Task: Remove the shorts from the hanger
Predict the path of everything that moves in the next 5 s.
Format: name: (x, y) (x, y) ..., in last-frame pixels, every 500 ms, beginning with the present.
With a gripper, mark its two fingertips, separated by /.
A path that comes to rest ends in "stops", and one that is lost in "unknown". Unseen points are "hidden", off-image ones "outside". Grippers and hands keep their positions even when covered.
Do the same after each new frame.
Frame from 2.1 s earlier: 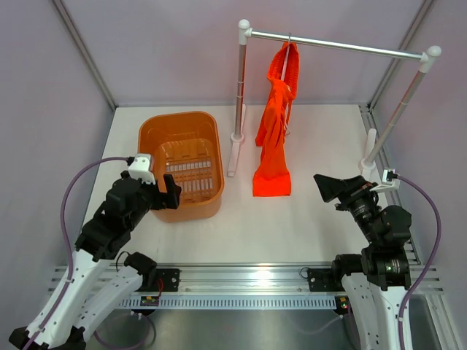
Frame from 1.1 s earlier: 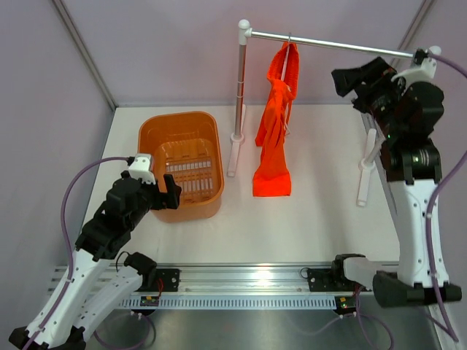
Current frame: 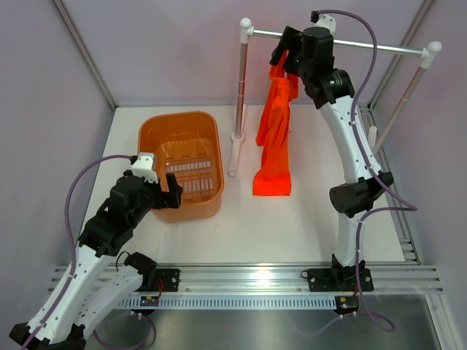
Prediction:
orange shorts: (276, 124) (277, 123) (277, 117) (279, 112) (282, 115) (287, 123) (291, 157) (292, 183) (292, 188) stops
pink hanger: (287, 83) (288, 82) (289, 79) (292, 77) (294, 83) (296, 94) (297, 132) (295, 163) (296, 167) (298, 169) (297, 172)
robot's left gripper: (154, 185)/(181, 188) (155, 185)/(181, 188) (155, 186)/(182, 188) (155, 186)/(182, 188) (156, 186)/(182, 188) (156, 186)/(183, 189) (171, 173)/(196, 179) (234, 139)/(263, 150) (250, 138)/(278, 148) (261, 137)/(261, 137) (255, 114)/(255, 114)
robot's right gripper: (274, 54)/(298, 62) (280, 53)/(296, 58) (281, 60)/(292, 63) (289, 64)/(290, 65) (294, 63)/(296, 63) (292, 80)/(294, 81) (290, 122)/(291, 122) (287, 153)/(288, 152) (285, 155)/(287, 154) (287, 159)/(289, 159) (289, 170)/(291, 169)

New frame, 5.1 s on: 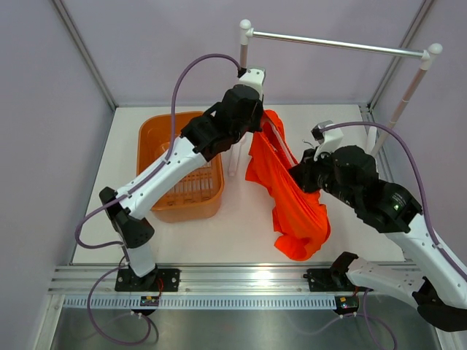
orange shorts: (289, 187) (289, 195) (291, 200) (292, 205) (269, 204) (217, 139) (169, 110) (176, 147) (182, 162) (181, 171) (182, 172)
pink hanger: (297, 173) (299, 160) (301, 138) (310, 106) (328, 102) (319, 125) (312, 142) (312, 148) (311, 150) (306, 154) (296, 158)
robot's left gripper: (255, 113)/(256, 113) (253, 123)/(254, 123) (278, 166)/(278, 166) (295, 197)/(295, 197) (276, 168)/(276, 169) (181, 27)/(182, 27) (116, 26)/(116, 25) (174, 62)/(175, 62) (173, 109)/(173, 109) (164, 141)/(178, 135) (156, 134)/(181, 123)
robot's right gripper: (290, 171)/(291, 170) (294, 168)/(296, 167) (298, 138)/(300, 138) (315, 103)/(317, 103) (331, 92)/(333, 92) (321, 123)/(322, 124) (312, 137)/(314, 137) (313, 143)/(314, 143) (313, 144)/(315, 145) (309, 147)/(311, 147) (293, 154)/(294, 153)

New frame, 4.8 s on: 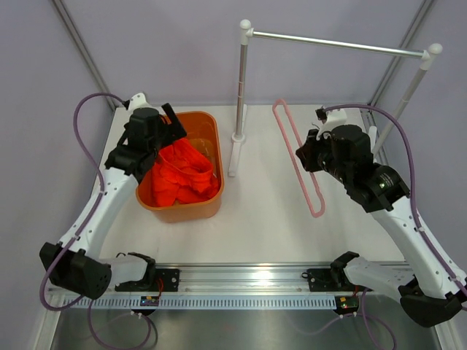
pink hanger: (299, 157) (290, 159) (288, 103) (292, 84) (294, 70) (298, 61) (298, 63) (298, 67) (303, 74) stops
robot's left gripper: (156, 137)/(180, 125) (154, 135)/(180, 127) (143, 148)/(170, 147) (147, 155)/(174, 155) (151, 160)/(177, 160) (153, 162)/(179, 162) (154, 162)/(180, 162) stops
robot's right gripper: (298, 151)/(300, 151) (289, 154)/(290, 153) (287, 96)/(288, 96) (292, 76)/(294, 76) (294, 65)/(296, 65) (298, 57)/(299, 57) (296, 60)/(298, 60) (296, 61)/(298, 61) (294, 62)/(305, 62) (302, 60)/(324, 62) (324, 107)/(355, 113)

